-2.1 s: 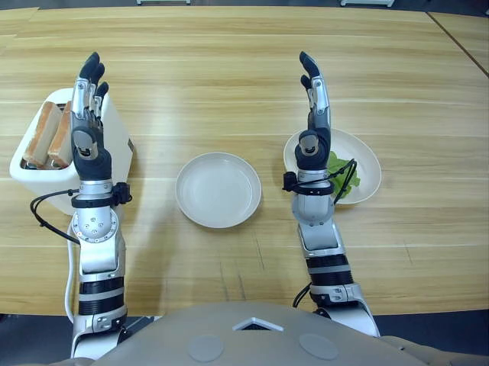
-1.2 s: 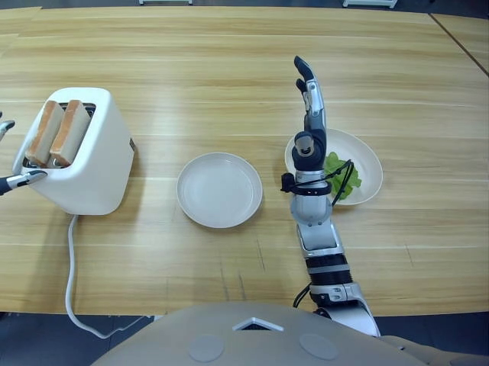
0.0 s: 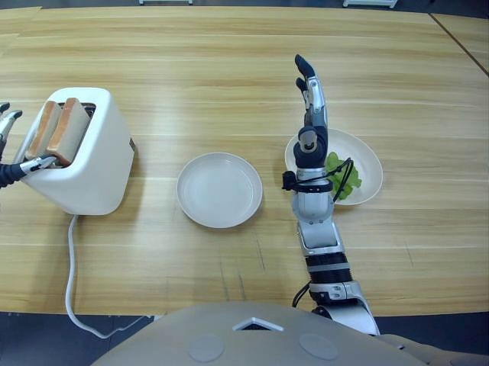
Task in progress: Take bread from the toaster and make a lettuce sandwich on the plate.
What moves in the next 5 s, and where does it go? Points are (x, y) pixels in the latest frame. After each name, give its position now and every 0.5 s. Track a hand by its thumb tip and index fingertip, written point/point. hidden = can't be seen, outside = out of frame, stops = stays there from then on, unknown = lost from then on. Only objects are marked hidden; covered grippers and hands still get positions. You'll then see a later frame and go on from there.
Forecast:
bread slice: (50, 140) (50, 140) (50, 138) (52, 134) (44, 122) (111, 119) (177, 116) (207, 134) (212, 166) (216, 190) (216, 190)
left robot hand: (56, 159)/(21, 113) (56, 159)/(21, 112) (57, 152)/(31, 121) (46, 145)/(34, 131) (35, 129)/(24, 120) (96, 114)/(88, 104) (157, 98)/(152, 88) (188, 108)/(185, 93) (198, 135)/(198, 112) (199, 146)/(200, 115) (195, 147)/(196, 116)
right robot hand: (308, 134)/(296, 55) (307, 134)/(296, 57) (306, 134)/(295, 59) (303, 135)/(293, 62) (302, 136)/(293, 64) (309, 134)/(303, 59) (316, 132)/(313, 54) (331, 128)/(337, 57) (351, 122)/(370, 65) (351, 139)/(384, 102) (335, 159)/(356, 130)

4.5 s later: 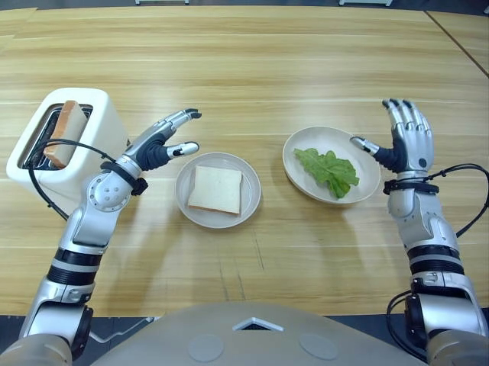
green lettuce leaf: (329, 171) (328, 171) (327, 170) (324, 162) (287, 147) (211, 181) (197, 183) (203, 186) (213, 190) (220, 192) (224, 192)
left robot hand: (199, 146)/(200, 115) (195, 147)/(196, 116) (192, 147)/(193, 117) (192, 148)/(193, 118) (184, 137)/(186, 104) (144, 92)/(147, 43) (148, 96)/(151, 44) (148, 97)/(151, 46) (147, 98)/(150, 48) (147, 99)/(150, 49) (138, 97)/(141, 42)
right robot hand: (351, 139)/(384, 102) (335, 159)/(356, 130) (325, 174)/(334, 153) (327, 166)/(329, 150) (290, 151)/(291, 132) (217, 179)/(210, 162) (204, 177)/(197, 165) (211, 184)/(201, 161) (224, 193)/(210, 156) (236, 193)/(222, 148) (248, 184)/(241, 141)

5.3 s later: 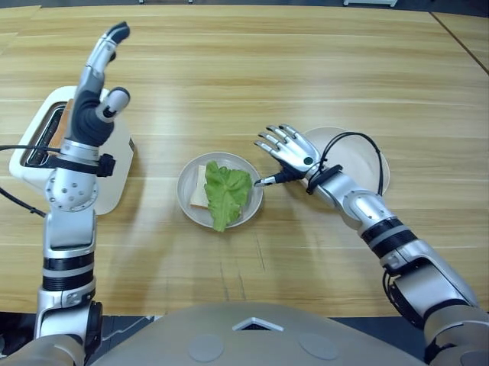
bread slice: (71, 136) (71, 136) (68, 132) (59, 119) (50, 88) (145, 110) (216, 170) (222, 187) (223, 176) (219, 179) (219, 185)
left robot hand: (126, 91)/(128, 29) (34, 117)/(0, 88) (55, 135)/(28, 112) (56, 130)/(34, 110) (31, 77)/(17, 64) (132, 87)/(121, 78) (216, 151)/(205, 137) (227, 169)/(217, 155) (225, 155)/(216, 143) (221, 159)/(212, 146) (218, 131)/(209, 105)
right robot hand: (254, 184)/(254, 143) (272, 159)/(281, 107) (270, 160)/(279, 108) (269, 161)/(279, 109) (270, 159)/(282, 105) (282, 148)/(302, 88) (285, 145)/(307, 82) (281, 150)/(300, 88) (279, 152)/(298, 90) (278, 154)/(295, 93) (277, 155)/(292, 96)

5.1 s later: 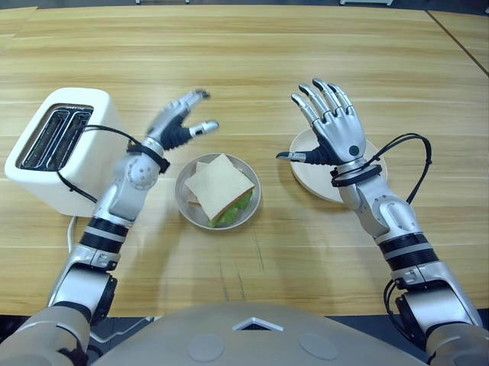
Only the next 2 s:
bread slice: (215, 188) (215, 188) (215, 188) (213, 180) (204, 138)
bread slice: (219, 187) (219, 187) (219, 187) (216, 180) (209, 133)
green lettuce leaf: (228, 196) (228, 196) (228, 196) (228, 186) (219, 141)
small round plate: (218, 191) (218, 191) (218, 191) (215, 183) (207, 137)
left robot hand: (218, 124)/(208, 95) (160, 196)/(165, 185) (170, 271)/(176, 265) (196, 234)/(201, 226) (193, 173)/(194, 165)
right robot hand: (277, 156)/(292, 96) (261, 191)/(258, 175) (265, 255)/(258, 246) (242, 235)/(235, 224) (236, 176)/(232, 166)

